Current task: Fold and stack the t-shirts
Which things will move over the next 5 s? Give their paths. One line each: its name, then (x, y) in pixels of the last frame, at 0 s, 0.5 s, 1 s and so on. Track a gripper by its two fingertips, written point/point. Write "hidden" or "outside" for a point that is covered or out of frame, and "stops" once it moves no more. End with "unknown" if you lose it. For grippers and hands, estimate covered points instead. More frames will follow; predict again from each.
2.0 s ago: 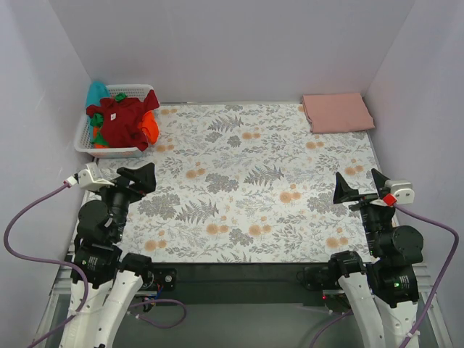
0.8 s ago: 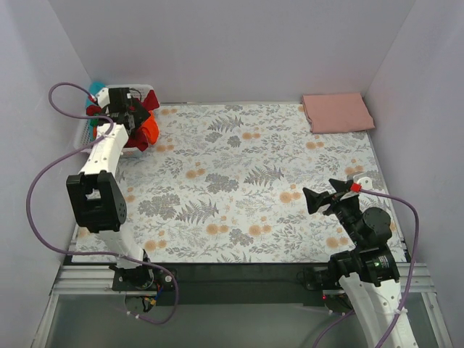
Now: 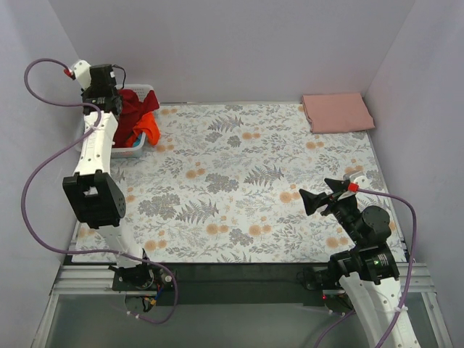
dark red t-shirt: (125, 115) (193, 116) (263, 156) (287, 193) (281, 199) (280, 199) (280, 199) (274, 198) (262, 200) (250, 202) (247, 200)
robot's left gripper: (105, 103)/(108, 100) (188, 65)/(192, 64) (256, 94)/(260, 95) (190, 171)/(210, 168) (182, 188)/(203, 181) (194, 182)/(212, 177) (208, 180)/(210, 179) (204, 151)/(205, 151) (212, 139)/(229, 137) (200, 181)/(222, 176) (206, 233)/(226, 228)
robot's right gripper: (300, 188)/(323, 178) (301, 187)/(324, 178) (308, 178)/(334, 168) (293, 189)/(313, 180) (288, 199)/(305, 200) (310, 186)/(327, 191) (313, 191)/(331, 196) (280, 214)/(281, 214) (250, 207)/(259, 204) (256, 179)/(268, 176) (261, 177)/(261, 177)

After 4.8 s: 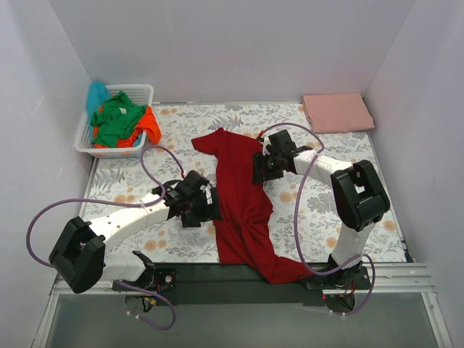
dark red t-shirt: (245, 203) (249, 196) (253, 190) (253, 179) stops
robot's left gripper: (201, 224)/(223, 219) (210, 239)/(227, 235) (208, 221)/(210, 221) (193, 142)/(194, 142) (173, 163)/(193, 158) (169, 203)/(188, 195) (189, 187)/(195, 184) (194, 176)/(197, 175) (184, 161)/(196, 156) (160, 194)/(179, 184) (158, 202)/(174, 191)
robot's right gripper: (253, 181)/(264, 179) (269, 172)/(269, 172) (295, 173)/(295, 173) (310, 179)/(310, 179) (295, 175)/(306, 177) (283, 213)/(288, 212) (297, 214)/(299, 215) (312, 213)/(312, 213) (319, 211)/(321, 213) (307, 209)/(326, 214) (305, 214)/(325, 218)

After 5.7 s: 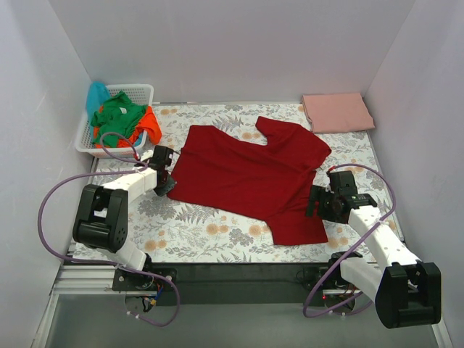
dark red t-shirt: (254, 176) (248, 179) (248, 179) (248, 161) (248, 138) (244, 123) (239, 165) (244, 209) (244, 208) (243, 198) (243, 201)
robot's left gripper: (166, 192)/(168, 191) (152, 192)/(153, 191) (151, 194)/(152, 193) (151, 193)/(153, 192) (143, 138)/(144, 137) (97, 81)/(98, 80) (66, 76)/(68, 75) (163, 143)/(165, 142) (169, 142)/(171, 141) (169, 131)/(170, 131) (169, 134)/(170, 134)
robot's right gripper: (307, 214)/(328, 218) (312, 223)/(333, 227) (305, 231)/(320, 235) (310, 237)/(312, 237) (328, 160)/(328, 160) (409, 97)/(409, 97) outside (338, 130)/(338, 130) (317, 138)/(317, 138) (317, 114)/(317, 114) (317, 133)/(317, 133)

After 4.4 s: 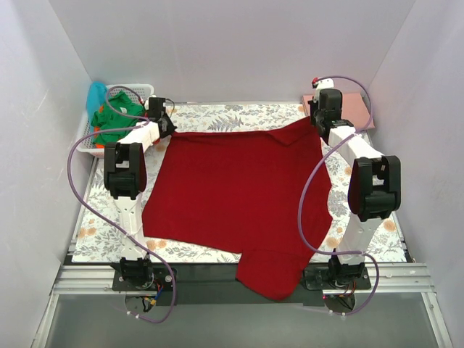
dark red t-shirt: (243, 198) (243, 200) (242, 204) (242, 206) (242, 208) (242, 210) stops
robot's left gripper: (169, 132)/(171, 131) (169, 134)/(171, 134) (165, 135)/(167, 134) (164, 146)/(165, 145) (162, 148)/(163, 147) (162, 169)/(163, 168) (159, 156)/(160, 155) (158, 165)/(159, 164) (157, 173)/(158, 173) (150, 162)/(162, 154) (164, 160)/(168, 158)
robot's right gripper: (318, 115)/(318, 115) (316, 130)/(316, 130) (321, 142)/(321, 142) (317, 170)/(317, 170) (315, 172)/(315, 172) (314, 197)/(314, 197) (316, 183)/(316, 183) (314, 190)/(314, 190) (316, 203)/(316, 203) (319, 182)/(327, 187) (317, 170)/(323, 175)

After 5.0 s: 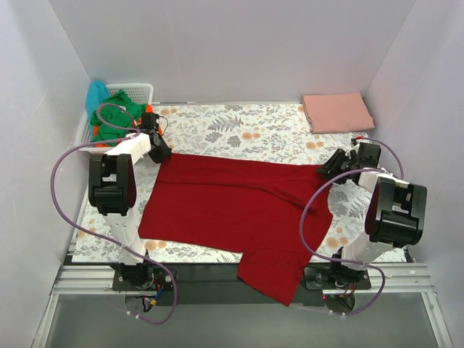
dark red t-shirt: (242, 212) (243, 212) (247, 208) (247, 203) stops
robot's left gripper: (165, 160)/(169, 158) (167, 160)/(169, 159) (169, 159)/(170, 158) (172, 152)/(174, 150) (162, 149)/(177, 137) (160, 179)/(179, 169) (160, 180)/(179, 172) (160, 180)/(179, 171) (160, 180)/(179, 171) (161, 180)/(179, 172) (163, 166)/(182, 158)
robot's right gripper: (317, 170)/(322, 174) (321, 170)/(321, 170) (327, 171)/(327, 171) (329, 158)/(329, 158) (318, 150)/(327, 153) (293, 189)/(302, 186) (298, 186)/(304, 184) (301, 186)/(301, 186) (293, 181)/(293, 181) (289, 189)/(289, 189) (305, 168)/(314, 170)

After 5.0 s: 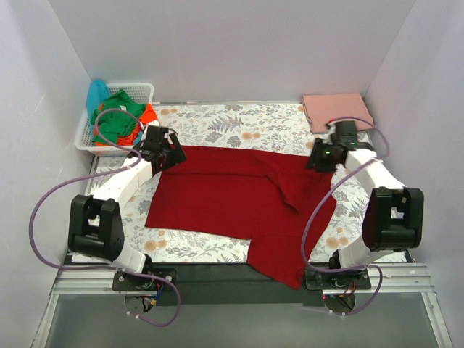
robot's left gripper: (163, 166)/(182, 158) (159, 169)/(174, 156) (162, 175)/(173, 165) (163, 173)/(173, 164) (166, 171)/(169, 167) (164, 168)/(165, 167) (162, 164)/(163, 163) (162, 165)/(164, 163) (154, 169)/(166, 159) (158, 182)/(172, 173) (157, 184)/(172, 176)
robot's right gripper: (305, 167)/(314, 170) (328, 160)/(334, 167) (327, 161)/(331, 167) (326, 156)/(329, 160) (325, 159)/(325, 159) (330, 153)/(330, 153) (329, 154)/(329, 154) (329, 155)/(329, 156) (329, 145)/(337, 150) (268, 182)/(275, 178) (277, 186)/(284, 181)

